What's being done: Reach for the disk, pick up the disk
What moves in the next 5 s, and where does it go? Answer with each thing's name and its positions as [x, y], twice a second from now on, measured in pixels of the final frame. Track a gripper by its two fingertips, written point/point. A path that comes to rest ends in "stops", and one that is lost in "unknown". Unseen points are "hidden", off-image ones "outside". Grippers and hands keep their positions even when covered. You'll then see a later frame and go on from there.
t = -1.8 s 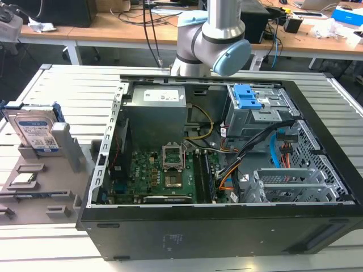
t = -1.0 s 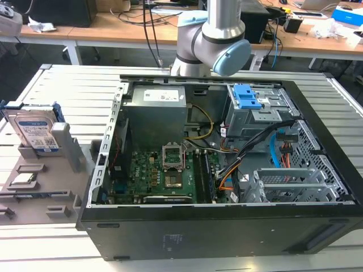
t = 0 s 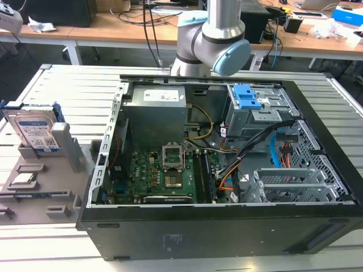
black robot gripper: outside outside outside outside outside outside outside [1, 115]/[13, 97] [3, 116]/[16, 98] [6, 117]/[18, 99] [9, 119]/[21, 101]

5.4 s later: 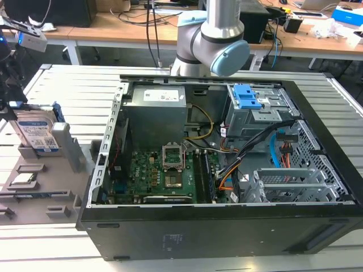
hard disk in blue caddy: [39, 130] [39, 130] [39, 130] [39, 130] [40, 129] [41, 129] [41, 129] [41, 128] [41, 128] [40, 126] [39, 123]
black robot gripper: [12, 120]/[24, 103] [16, 124]/[27, 106] [18, 127]/[29, 109] [19, 128]/[30, 112] [21, 127]/[28, 115] [22, 126]/[27, 117] [22, 126]/[27, 117] [22, 126]/[27, 117] [22, 126]/[27, 117] [20, 123]/[25, 114] [18, 120]/[24, 111]

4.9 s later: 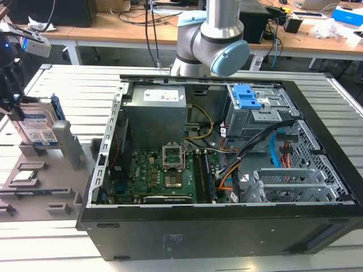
hard disk in blue caddy: [39, 123] [37, 120] [36, 115] [34, 112] [33, 109] [32, 107] [31, 105] [30, 103] [28, 101] [27, 98] [26, 95]
black robot gripper: [18, 120]/[24, 111] [17, 117]/[22, 108] [14, 112]/[20, 103] [12, 109]/[18, 100] [10, 105]/[16, 96] [9, 103]/[15, 94] [7, 101]/[14, 92] [6, 99]/[12, 90] [5, 96]/[11, 87] [3, 93]/[9, 84] [2, 90]/[7, 81]

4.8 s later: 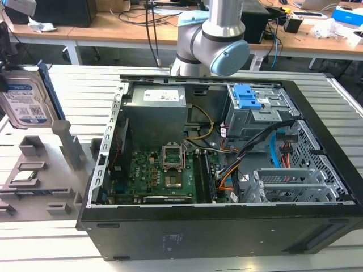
hard disk in blue caddy: [27, 97] [25, 92] [23, 88] [21, 84] [18, 79] [16, 74] [13, 67] [11, 63] [8, 58] [6, 53] [3, 48]

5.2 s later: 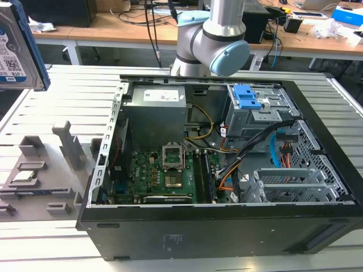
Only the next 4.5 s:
hard disk in blue caddy: [2, 46] [1, 41] [2, 39] [4, 40] [15, 40] [27, 40] [39, 41] [51, 41] [63, 42] [74, 42]
black robot gripper: outside outside outside outside outside [1, 27]/[8, 20] [12, 28]/[19, 21] [25, 28]/[32, 21] [38, 29]/[44, 22] [50, 29]/[56, 22]

